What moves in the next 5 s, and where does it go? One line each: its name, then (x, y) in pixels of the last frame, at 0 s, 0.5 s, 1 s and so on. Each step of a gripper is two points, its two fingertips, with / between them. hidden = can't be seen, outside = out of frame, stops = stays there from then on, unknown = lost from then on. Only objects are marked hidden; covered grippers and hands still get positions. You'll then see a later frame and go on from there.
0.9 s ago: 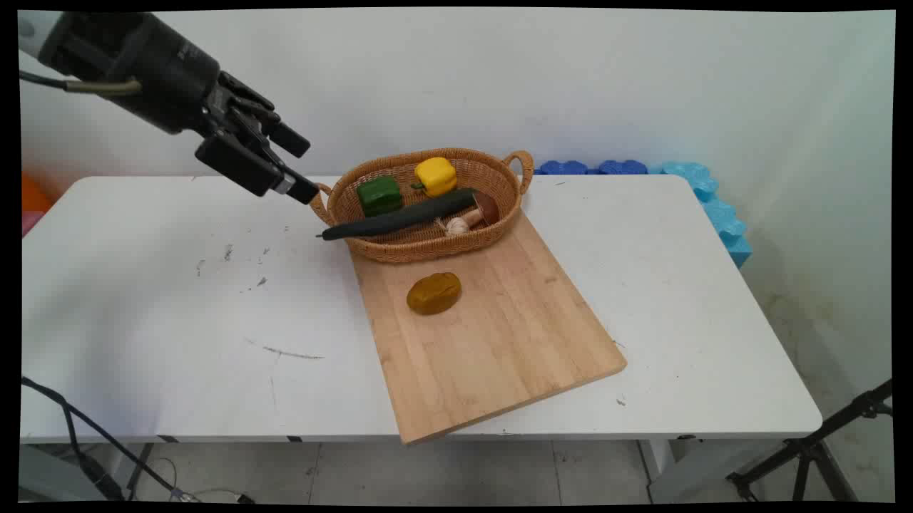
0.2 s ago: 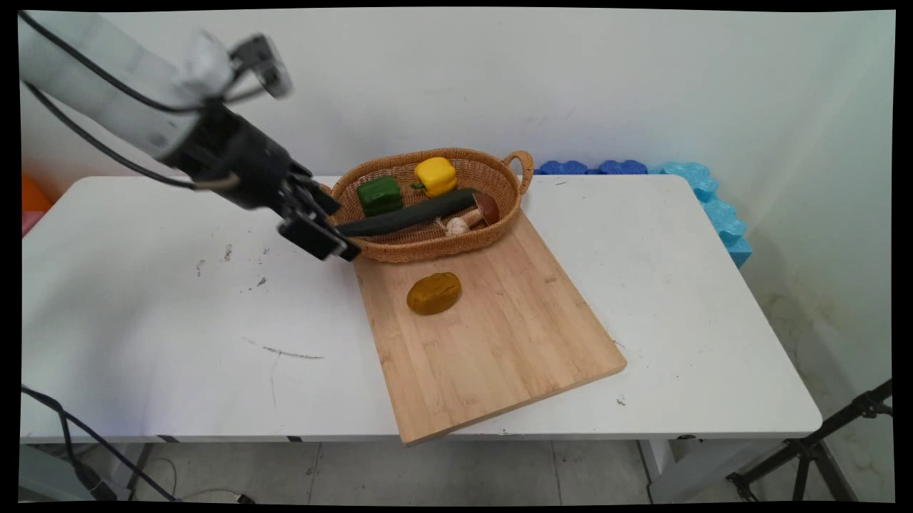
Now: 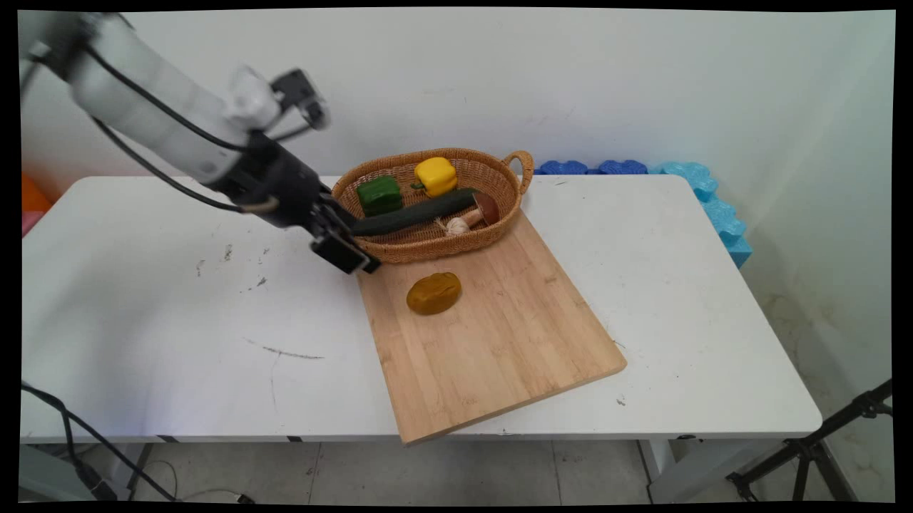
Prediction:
brown potato: (434, 294) (434, 294) (434, 294) (434, 294) (434, 293) (437, 290) (428, 251) (409, 192) (399, 194) (409, 211) (418, 225)
black robot gripper: (374, 266)/(357, 227) (403, 276)/(388, 239) (426, 289)/(412, 254) (437, 302)/(423, 267) (444, 305)/(431, 277) (445, 297)/(435, 277) (437, 259)/(427, 239) (420, 195)/(412, 180) (409, 194)/(402, 180) (419, 208)/(411, 193) (427, 221)/(418, 205)

